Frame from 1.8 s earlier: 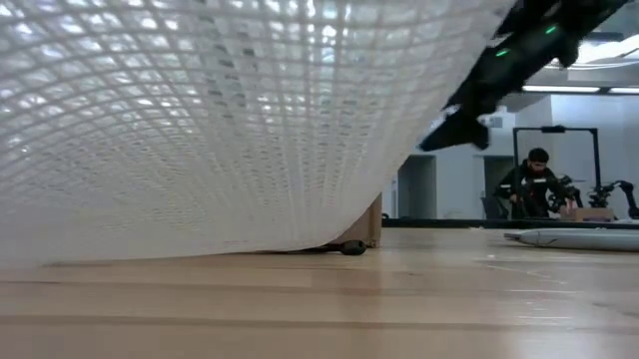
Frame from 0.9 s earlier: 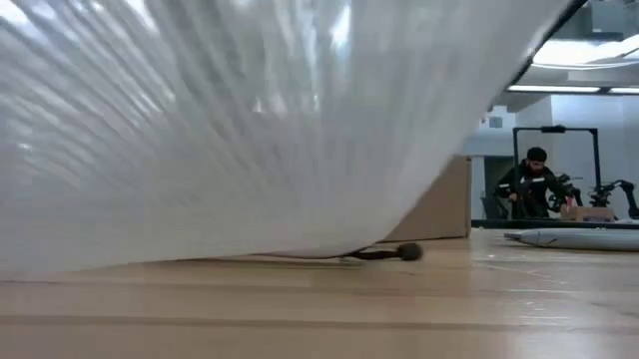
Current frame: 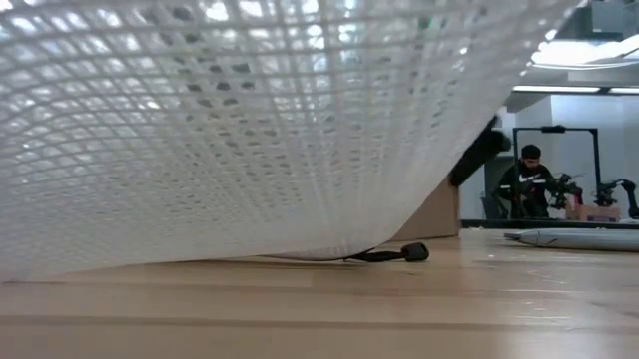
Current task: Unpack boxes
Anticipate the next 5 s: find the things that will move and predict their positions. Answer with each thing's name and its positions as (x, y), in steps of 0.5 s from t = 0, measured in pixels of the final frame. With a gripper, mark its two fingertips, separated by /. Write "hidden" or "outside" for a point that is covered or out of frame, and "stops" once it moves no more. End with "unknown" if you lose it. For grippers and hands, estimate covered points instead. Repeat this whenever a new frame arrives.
brown cardboard box: (377, 193) (364, 185) (394, 184) (397, 187) (396, 186) (378, 187) (365, 189) (361, 189) (361, 190) (378, 190) (396, 191)
left gripper: (285, 184)/(305, 175) (285, 179)/(305, 170) (282, 179)/(302, 170) (280, 179)/(300, 170) (283, 182)/(303, 173) (276, 181)/(296, 172) (263, 178)/(285, 168) (253, 176)/(276, 166) (244, 168)/(269, 158) (240, 135)/(265, 125) (235, 101)/(260, 91)
right gripper: (452, 185)/(434, 177) (424, 182)/(409, 175) (447, 141)/(432, 136) (499, 117)/(474, 108) (500, 150)/(473, 139) (460, 180)/(438, 171) (439, 183)/(421, 173) (431, 181)/(414, 171) (439, 182)/(428, 173) (513, 193)/(522, 192) (587, 205)/(615, 211)

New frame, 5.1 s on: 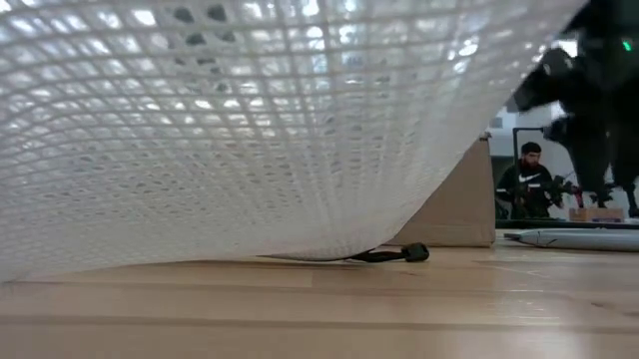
left gripper: (235, 95)/(260, 85) (235, 95)/(260, 85) (258, 87)/(282, 76) (318, 69)/(338, 54) (353, 65)/(373, 50) (375, 85)/(395, 70) (391, 82)/(411, 67) (394, 80)/(414, 65) (394, 80)/(414, 65) (389, 75)/(409, 60) (364, 55)/(384, 40)
right gripper: (602, 207)/(634, 214) (597, 226)/(633, 237) (594, 237)/(633, 251) outside (439, 65)/(454, 65) (419, 69)/(434, 69) (410, 74)/(425, 74) (409, 75)/(424, 75) (409, 75)/(424, 75) (409, 70)/(429, 70) (419, 60)/(444, 60)

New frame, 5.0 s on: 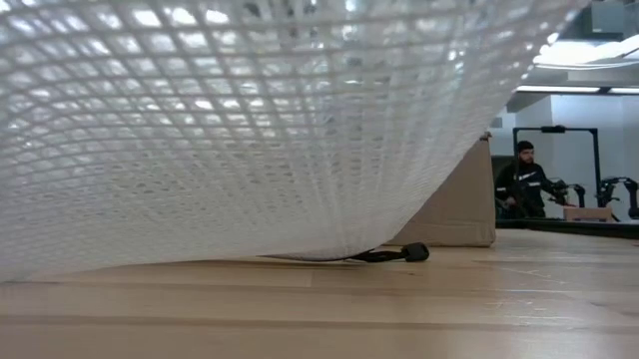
brown cardboard box: (399, 191) (399, 191) (399, 191) (399, 191) (399, 191) (399, 191) (399, 191) (389, 191) (379, 191) (366, 191) (351, 191)
left gripper: (364, 55)/(384, 40) (300, 35)/(319, 20) (300, 35)/(319, 20) (300, 35)/(319, 20) (300, 35)/(319, 20) (300, 35)/(319, 20) (300, 35)/(319, 20) (283, 89)/(305, 78) (266, 143)/(290, 136) (256, 165)/(281, 160) (250, 165)/(275, 160)
right gripper: (419, 60)/(444, 60) (556, 45)/(529, 30) (389, 35)/(414, 35) (384, 35)/(409, 35) (384, 35)/(409, 35) (384, 35)/(409, 35) (384, 35)/(409, 35) (424, 54)/(443, 56) (463, 72)/(476, 76) (472, 99)/(482, 103) (459, 132)/(469, 135)

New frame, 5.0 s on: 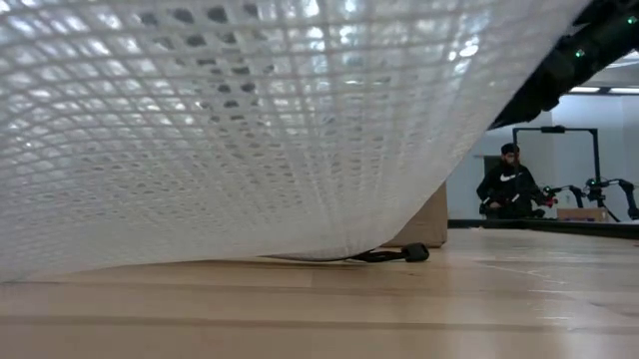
brown cardboard box: (351, 191) (337, 191) (317, 191) (298, 191) hidden hidden hidden hidden hidden hidden hidden
gray utility knife: hidden hidden hidden hidden (451, 165) (450, 162) (448, 155) (446, 141) hidden hidden hidden
left gripper: (250, 165)/(275, 160) (250, 165)/(275, 160) (260, 148)/(285, 141) (270, 131)/(295, 122) (299, 134)/(323, 127) (300, 161)/(330, 153) (287, 175)/(322, 165) stops
right gripper: (459, 132)/(469, 135) (449, 142)/(459, 145) (449, 144)/(459, 147) (449, 147)/(459, 150) (449, 158)/(461, 158) (449, 162)/(461, 160) (449, 157)/(461, 155) (447, 144)/(459, 142) (446, 127)/(458, 126) (444, 110)/(456, 110) (429, 103)/(441, 103)

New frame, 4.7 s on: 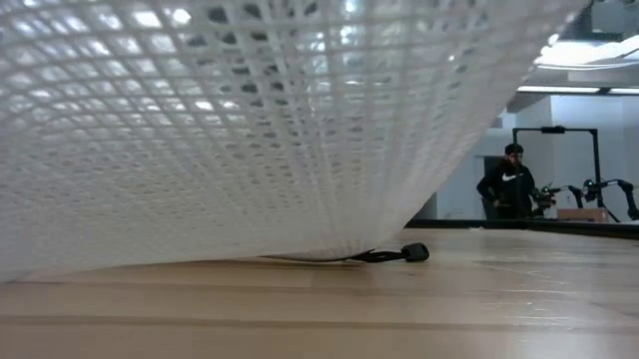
brown cardboard box: hidden hidden (329, 193) (341, 193) (360, 194) (392, 195) (415, 195) (425, 195) (432, 195) stops
gray utility knife: hidden hidden hidden hidden hidden hidden (520, 93) (531, 98) (543, 104) (541, 98) (532, 91)
left gripper: (280, 175)/(315, 165) (286, 175)/(321, 165) (293, 174)/(326, 164) (300, 171)/(331, 161) (311, 169)/(341, 159) (325, 166)/(359, 156) (337, 165)/(372, 155) (345, 165)/(380, 155) (349, 167)/(384, 157) stops
right gripper: (434, 105)/(446, 105) (425, 102)/(437, 102) (424, 100)/(436, 100) (437, 100)/(449, 100) (456, 98)/(468, 97) (486, 93)/(498, 91) (510, 92)/(521, 88) (523, 98)/(532, 92) (536, 108)/(544, 98) (533, 98)/(542, 92) (524, 87)/(534, 84)

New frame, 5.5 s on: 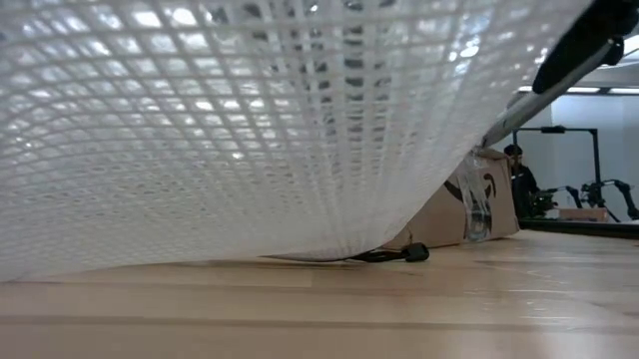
brown cardboard box: (434, 194) (424, 194) (414, 194) (395, 194) (380, 194) (371, 194) (379, 194) (389, 194) (393, 194) (400, 194) (401, 194)
gray utility knife: (546, 95) (539, 86) (526, 85) hidden hidden hidden hidden (489, 92) (493, 88) hidden hidden
left gripper: (349, 170)/(384, 160) (339, 170)/(374, 160) (334, 165)/(369, 155) (334, 160)/(365, 150) (321, 146)/(351, 136) (237, 125)/(264, 112) (212, 127)/(237, 112) (230, 135)/(255, 120) (250, 143)/(275, 128) (259, 149)/(284, 134) (260, 150)/(285, 135)
right gripper: (536, 94)/(546, 88) (528, 81)/(539, 79) (516, 82)/(527, 80) (494, 88)/(506, 86) (483, 96)/(495, 94) (478, 100)/(490, 98) (477, 97)/(489, 95) (480, 89)/(492, 88) (486, 85)/(498, 83) (501, 77)/(513, 75) (518, 76)/(531, 73)

